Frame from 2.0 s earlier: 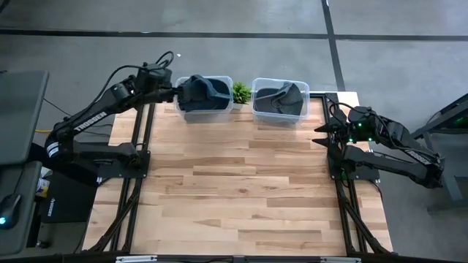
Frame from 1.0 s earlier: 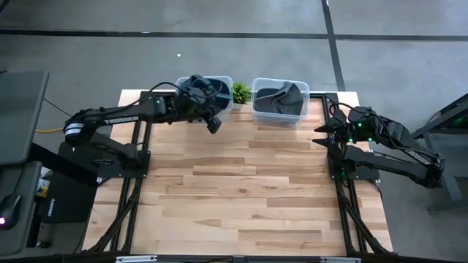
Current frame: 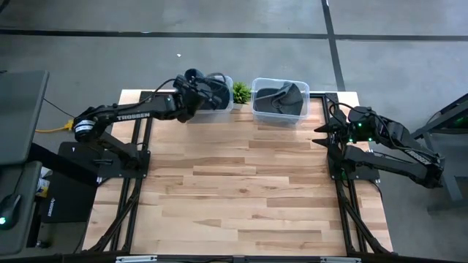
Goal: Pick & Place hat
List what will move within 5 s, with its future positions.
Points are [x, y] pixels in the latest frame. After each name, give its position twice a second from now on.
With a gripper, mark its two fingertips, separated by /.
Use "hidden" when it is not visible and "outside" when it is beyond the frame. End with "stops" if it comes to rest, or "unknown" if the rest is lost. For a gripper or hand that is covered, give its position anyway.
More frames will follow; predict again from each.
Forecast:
robot's left gripper: [203, 80]/[203, 80] [195, 79]/[195, 79] [194, 87]/[194, 87] [198, 89]/[198, 89] [203, 84]/[203, 84] [205, 86]/[205, 86] [205, 92]/[205, 92] [204, 102]/[204, 102] [206, 136]/[206, 136] [201, 139]/[201, 139] [193, 148]/[193, 148]

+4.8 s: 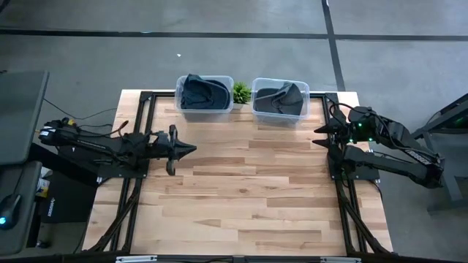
robot's left gripper: [197, 148]/[197, 148] [183, 147]/[183, 147] [184, 150]/[184, 150] [185, 151]/[185, 151] [185, 158]/[185, 158] [184, 163]/[184, 163] stops
robot's right gripper: [311, 141]/[313, 132] [311, 141]/[313, 132] [311, 141]/[313, 132] [311, 141]/[313, 132] [312, 151]/[311, 141] [330, 147]/[330, 136] [310, 140]/[309, 129] [298, 142]/[298, 132] [294, 147]/[295, 137] [293, 151]/[294, 141] [293, 152]/[294, 141]

